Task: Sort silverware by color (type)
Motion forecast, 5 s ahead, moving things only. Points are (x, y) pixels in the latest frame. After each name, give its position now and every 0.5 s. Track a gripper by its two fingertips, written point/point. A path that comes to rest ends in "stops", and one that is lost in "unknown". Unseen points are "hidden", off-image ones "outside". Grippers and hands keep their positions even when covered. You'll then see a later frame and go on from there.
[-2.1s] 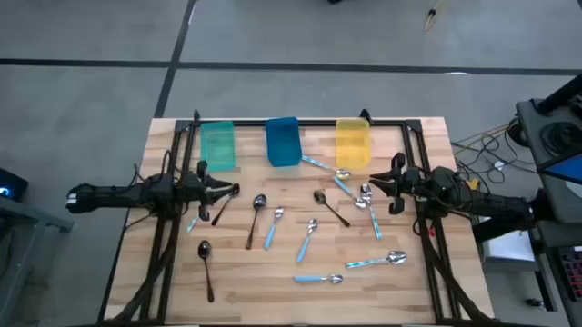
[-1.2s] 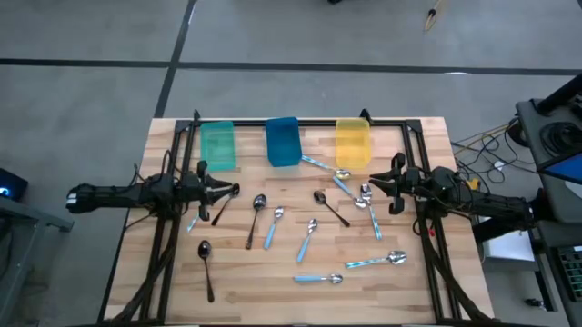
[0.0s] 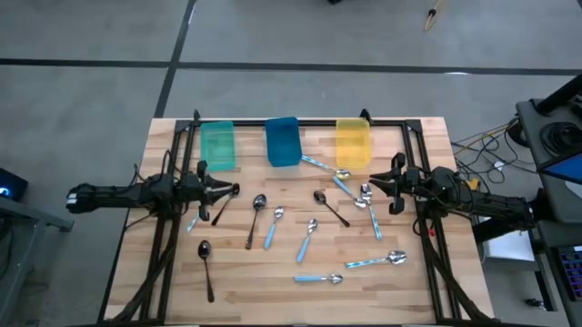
robot's left gripper: (232, 186)/(233, 190) (232, 186)/(233, 190) (210, 172)/(209, 177) (223, 163)/(223, 167) (244, 168)/(245, 173) (239, 152)/(241, 157) (233, 152)/(234, 157) stops
robot's right gripper: (365, 182)/(365, 180) (368, 176)/(369, 174) (361, 176)/(361, 175) (361, 184)/(362, 183) (341, 188)/(343, 187) (326, 197)/(328, 196) (321, 205)/(322, 204) (325, 210)/(328, 207) (327, 204)/(332, 199) (327, 208)/(331, 204) (327, 209)/(328, 207)

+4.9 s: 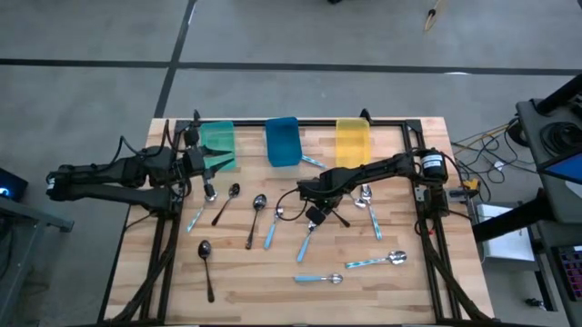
small black spoon: (331, 208) (332, 208) (320, 198) (326, 166) (341, 147) (349, 143) stops
robot's right gripper: (326, 208)/(328, 206) (327, 207)/(327, 206) (315, 190)/(315, 190) (320, 152)/(320, 152) (338, 138)/(339, 138) (352, 142)/(352, 142) (349, 142)/(349, 142) stops

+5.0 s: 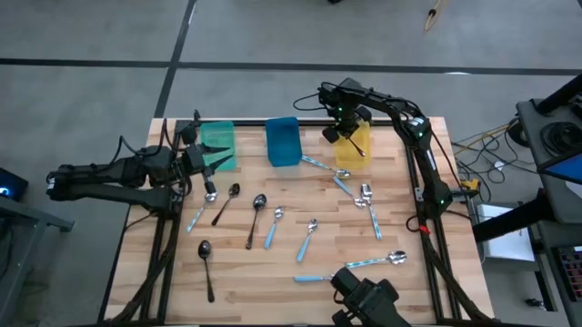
robot's left gripper: (231, 149)/(233, 154) (231, 149)/(233, 154) (231, 149)/(233, 154) (234, 155)/(236, 159) (243, 173)/(245, 177) (210, 192)/(213, 194) (205, 198)/(209, 201) (202, 200)/(208, 204) (202, 198)/(208, 203) (206, 202)/(206, 202) (218, 193)/(218, 193)
robot's right gripper: (348, 138)/(348, 138) (347, 138)/(348, 138) (348, 136)/(352, 134) (332, 129)/(334, 127) (322, 155)/(324, 152) (329, 172)/(329, 169) stops

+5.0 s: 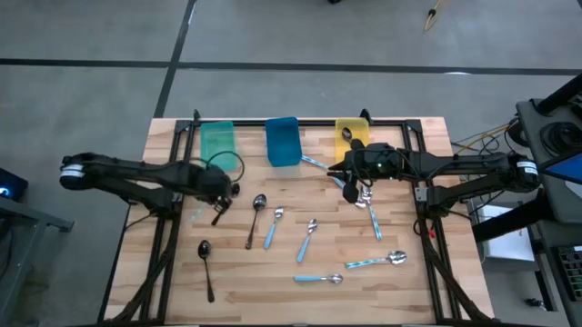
spoon with blue patterned handle: (207, 201) (256, 195) (278, 209) (290, 213) (300, 213) (301, 213) (301, 215) (306, 214) (309, 184) (303, 162) (302, 160)
robot's left gripper: (218, 193)/(218, 193) (263, 192)/(263, 192) (283, 208)/(283, 208) (294, 212)/(294, 212) (302, 211)/(302, 211) (304, 211)/(304, 211) (304, 210)/(304, 211) (303, 201)/(301, 206) (282, 170)/(284, 176) (289, 165)/(291, 172) (297, 152)/(303, 162)
robot's right gripper: (327, 173)/(328, 170) (316, 178)/(316, 175) (304, 188)/(303, 185) (307, 203)/(301, 191) (306, 215)/(297, 201) (302, 211)/(299, 207) (299, 207)/(299, 207) (302, 201)/(301, 201) (305, 170)/(305, 170) (302, 151)/(302, 151) (304, 146)/(304, 145)

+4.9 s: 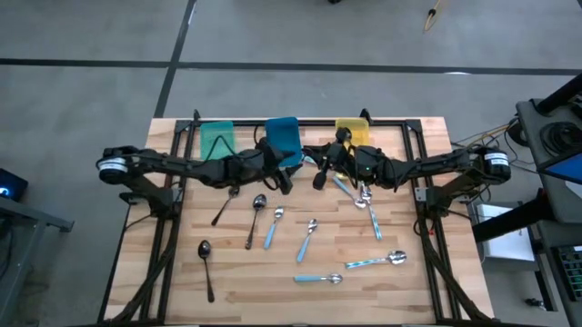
spoon with blue patterned handle: (302, 161) (301, 158) (302, 157) (302, 157) (299, 156) (282, 144) stops
robot's left gripper: (296, 153)/(302, 163) (302, 151)/(308, 160) (304, 157)/(305, 157) (304, 158)/(304, 158) (301, 158)/(301, 158) (278, 138)/(278, 138) (282, 128)/(282, 128) (286, 134)/(286, 134) stops
robot's right gripper: (303, 147)/(303, 147) (305, 144)/(305, 143) (306, 142)/(306, 142) (305, 144)/(306, 143) (306, 145)/(312, 138) (322, 144)/(328, 136) (337, 150)/(343, 142) (343, 155)/(348, 147) stops

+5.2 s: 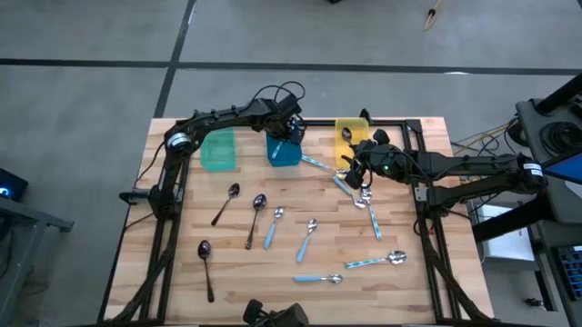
robot's left gripper: (284, 138)/(284, 138) (283, 140)/(283, 140) (283, 140)/(283, 140) (283, 140)/(283, 140) (283, 140)/(283, 140) (283, 139)/(284, 139) (290, 141)/(291, 143) (274, 148)/(274, 149) (263, 169)/(263, 169) (264, 174)/(265, 174) (265, 174)/(265, 174)
robot's right gripper: (343, 156)/(349, 147) (343, 156)/(349, 147) (343, 156)/(349, 147) (343, 156)/(349, 147) (343, 156)/(349, 147) (343, 156)/(349, 147) (343, 155)/(349, 148) (340, 165)/(345, 161) (336, 173)/(340, 169) (340, 186)/(344, 181) (349, 197)/(352, 191)

